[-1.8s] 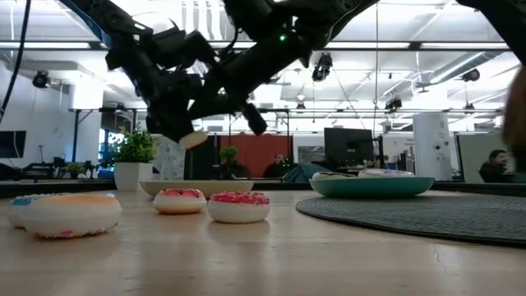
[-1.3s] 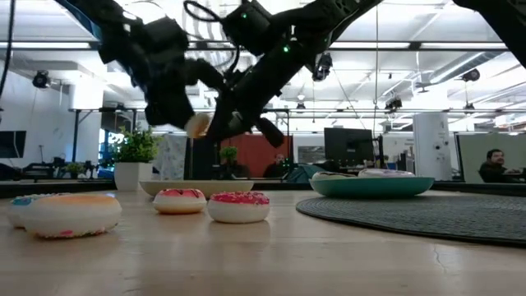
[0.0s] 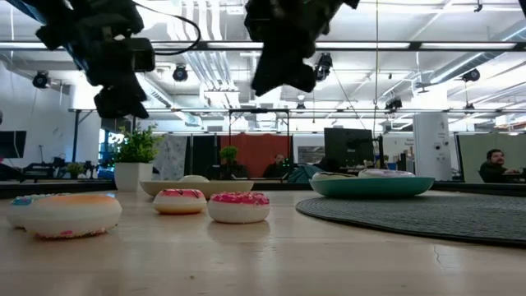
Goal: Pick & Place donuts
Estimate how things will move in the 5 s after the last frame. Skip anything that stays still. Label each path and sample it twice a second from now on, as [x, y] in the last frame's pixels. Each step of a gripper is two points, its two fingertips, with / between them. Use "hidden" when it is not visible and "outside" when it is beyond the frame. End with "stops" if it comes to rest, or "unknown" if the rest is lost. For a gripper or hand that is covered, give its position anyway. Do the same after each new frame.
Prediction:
plain cream donut: [194, 181] [194, 181] [194, 181] [194, 181] [194, 181] [194, 181] [194, 181] [195, 181] [202, 181] [211, 181] [211, 181]
pink donut with sprinkles: [238, 207] [238, 207] [237, 207] [238, 203] [240, 187] [236, 154] [232, 167] [228, 170] [226, 168] [225, 156] [226, 157]
beige plate: [196, 189] [196, 189] [196, 189] [196, 189] [196, 189] [196, 189] [196, 189] [198, 189] [204, 189] [210, 190] [210, 190]
robot's left gripper: [144, 114]/[144, 101] [98, 140]/[92, 125] [91, 142]/[84, 127] [95, 141]/[87, 128] [97, 141]/[90, 128] [119, 116]/[114, 102] [123, 115]/[121, 101] [125, 116]/[124, 102] [128, 116]/[127, 102] [158, 97]/[161, 86] [182, 119]/[186, 109]
robot's right gripper: [254, 88]/[256, 93] [255, 128]/[255, 138] [238, 171]/[241, 176] [250, 203]/[250, 203] [229, 172]/[230, 172] [240, 164]/[241, 164] [231, 169]/[239, 171] [223, 167]/[236, 170] [233, 180]/[244, 179] [221, 152]/[233, 154] [229, 161]/[241, 162]

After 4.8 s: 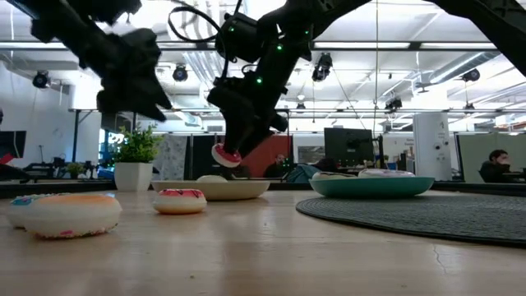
pink donut with sprinkles: [226, 155] [226, 159] [220, 155] hidden hidden hidden hidden hidden [205, 81] [198, 88] [199, 71]
robot's left gripper: [164, 117]/[170, 108] [201, 131]/[205, 121] [211, 164]/[216, 157] [180, 146]/[184, 138] [146, 140]/[147, 129] [147, 136]/[148, 126] [148, 137]/[150, 126] [148, 137]/[150, 126] [154, 127]/[156, 117] [171, 87]/[173, 88] [164, 57]/[171, 60]
robot's right gripper: [226, 156]/[238, 157] [226, 160]/[238, 162] [224, 151]/[236, 155] [235, 122]/[244, 127] [234, 140]/[241, 137] [234, 174]/[235, 170] [237, 191]/[238, 187] [241, 188]/[241, 188] [212, 104]/[212, 104] [197, 66]/[197, 66] [201, 60]/[201, 60]

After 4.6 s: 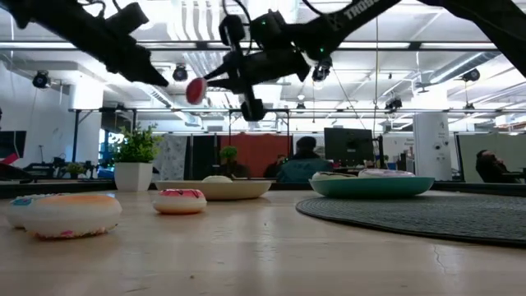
pink donut with sprinkles: [196, 90] [200, 66] [199, 57] [197, 56] [196, 56] [195, 57] [193, 69] [192, 107] [192, 154] [189, 169] [186, 181]
robot's left gripper: [162, 80]/[167, 83] [168, 51]/[175, 54] [178, 51]/[186, 55] [181, 58]/[189, 62] [190, 60]/[198, 64] [192, 59]/[195, 60] [192, 66]/[192, 66] [188, 108]/[188, 108] [189, 166]/[189, 166] [190, 178]/[190, 178] [180, 185]/[177, 189]
robot's right gripper: [198, 77]/[198, 77] [200, 57]/[200, 57] [206, 55]/[206, 55] [203, 53]/[203, 53] [202, 52]/[202, 52] [201, 52]/[201, 52] [211, 55]/[213, 66] [288, 46]/[300, 62] [304, 59]/[316, 76] stops

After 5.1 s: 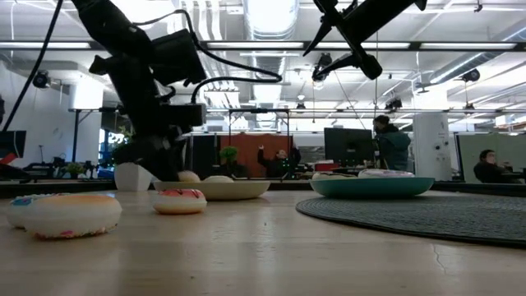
plain cream donut: [219, 181] [230, 181] stops
pink donut with dark drizzle: [179, 201] [179, 201] [179, 201] [179, 201] [173, 202] [164, 202] [161, 202] [166, 199] [179, 186] [195, 171] [211, 156]
robot's left gripper: [181, 185]/[178, 189] [187, 156]/[183, 158] [159, 134]/[155, 130] [111, 132]/[107, 123] [107, 119]/[102, 108] [99, 118]/[94, 108] [102, 110]/[97, 100] [104, 112]/[100, 102] [106, 114]/[102, 105] stops
robot's right gripper: [303, 58]/[315, 74] [303, 58]/[315, 74] [288, 61]/[302, 82] [222, 137]/[249, 160] [191, 174]/[216, 182] [175, 173]/[197, 179] [160, 164]/[188, 175] [179, 205]/[204, 209] [167, 190]/[174, 192] [158, 192]/[162, 194] [179, 155]/[179, 155]

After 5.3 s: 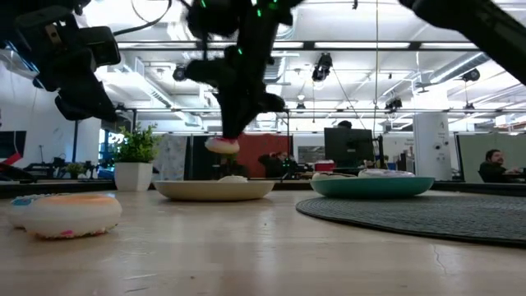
pink donut with dark drizzle: [222, 146] [249, 171] hidden hidden hidden hidden hidden hidden hidden hidden hidden
blue frosted donut: [44, 211] [44, 211] [44, 211] [44, 211] [44, 211] [44, 211] [41, 212] [36, 213] [64, 208] [142, 172] [192, 165]
robot's left gripper: [113, 116]/[111, 108] [118, 117]/[116, 110] [118, 117]/[117, 110] [118, 118]/[117, 110] [100, 119]/[96, 110] [82, 155]/[76, 146] [80, 169]/[71, 162] [66, 193]/[54, 188] [65, 215]/[57, 214] [166, 135]/[166, 135] [185, 175]/[186, 174]
robot's right gripper: [227, 142]/[227, 142] [256, 175]/[256, 175] [252, 174]/[262, 172] [226, 109]/[221, 115] [174, 121]/[181, 130] [265, 93]/[275, 98] [390, 83]/[400, 86] [419, 95]/[426, 96] [421, 105]/[428, 106] [415, 98]/[422, 101] [410, 98]/[420, 102]

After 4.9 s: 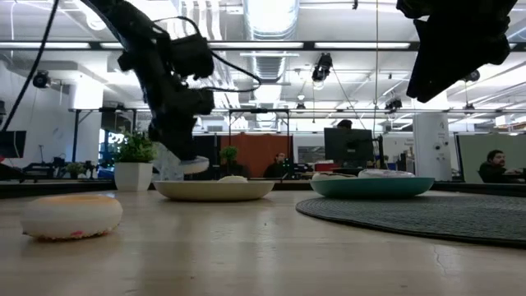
robot's left gripper: [191, 165]/[191, 165] [182, 159]/[185, 157] [166, 94]/[168, 87] [105, 107]/[103, 96] [21, 179]/[12, 171] [19, 216]/[8, 208] [6, 224]/outside [3, 224]/outside [69, 210]/[58, 201] [81, 218]/[72, 210] [65, 234]/[54, 225]
robot's right gripper: [411, 98]/[419, 102] [404, 96]/[413, 100] [306, 79]/[310, 91] [238, 73]/[235, 93] [212, 60]/[208, 86] [156, 120]/[178, 151] [126, 144]/[152, 172] [129, 163]/[151, 183] [79, 158]/[102, 177] [97, 181]/[113, 192] [100, 221]/[116, 228]

